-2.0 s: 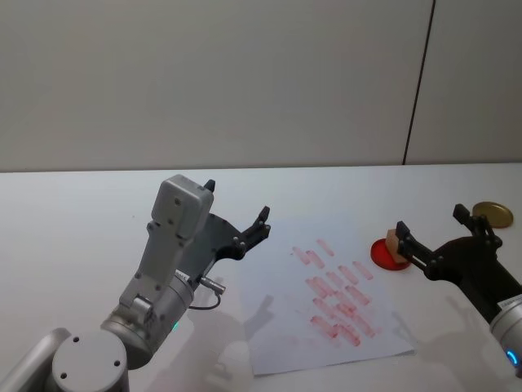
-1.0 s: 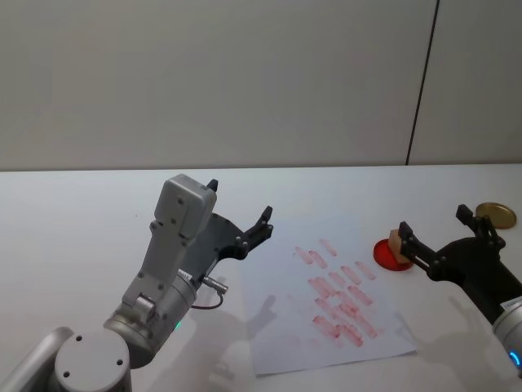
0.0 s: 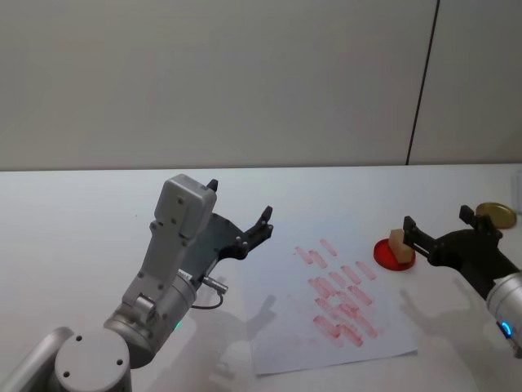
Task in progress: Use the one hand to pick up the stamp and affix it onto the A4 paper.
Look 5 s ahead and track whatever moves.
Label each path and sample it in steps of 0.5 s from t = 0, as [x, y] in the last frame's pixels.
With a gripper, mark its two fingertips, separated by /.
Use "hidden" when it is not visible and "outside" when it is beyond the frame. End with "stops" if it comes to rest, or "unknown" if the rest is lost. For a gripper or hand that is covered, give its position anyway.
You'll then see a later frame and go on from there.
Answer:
wooden block stamp: [400, 246] [400, 246] [400, 246] [399, 246] [393, 245] [395, 236] [396, 228] [383, 193] [360, 207] [345, 241] [344, 251]
robot's right gripper: [405, 224]/[457, 213] [399, 231]/[448, 223] [383, 239]/[428, 230] [373, 236]/[398, 230] [381, 239]/[391, 237] [384, 240]/[394, 238] [381, 217]/[391, 214] [367, 183]/[377, 180] [346, 197]/[356, 195] [334, 228]/[342, 227] [333, 237]/[342, 236]

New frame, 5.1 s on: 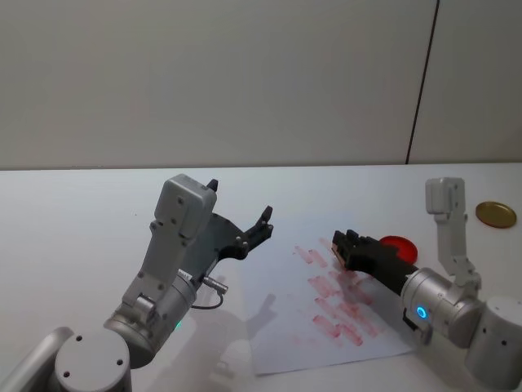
wooden block stamp: [344, 252] [346, 256] [346, 260] [347, 261] [349, 262] [354, 228] [359, 193] [383, 189] [418, 204] [411, 219] [397, 239]
robot's right gripper: [334, 237]/[343, 236] [337, 241]/[346, 240] [338, 246]/[347, 245] [339, 249]/[348, 248] [339, 250]/[348, 249] [339, 229]/[348, 227] [343, 175]/[353, 172] [378, 169]/[389, 167] [409, 190]/[419, 189] [403, 205]/[413, 204] [389, 225]/[398, 224]

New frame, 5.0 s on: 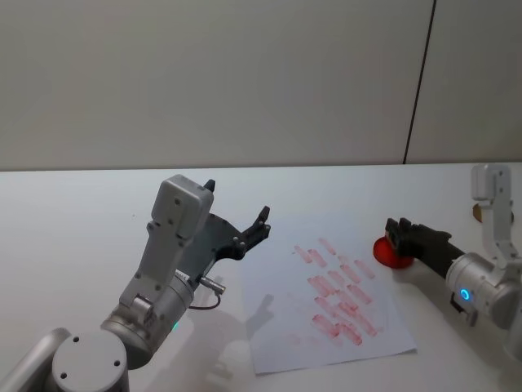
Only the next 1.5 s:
wooden block stamp: [397, 239] [390, 243] [383, 247] [378, 249]
robot's right gripper: [389, 225]/[398, 224] [375, 226]/[399, 223] [375, 198]/[417, 191] [390, 171]/[435, 162]

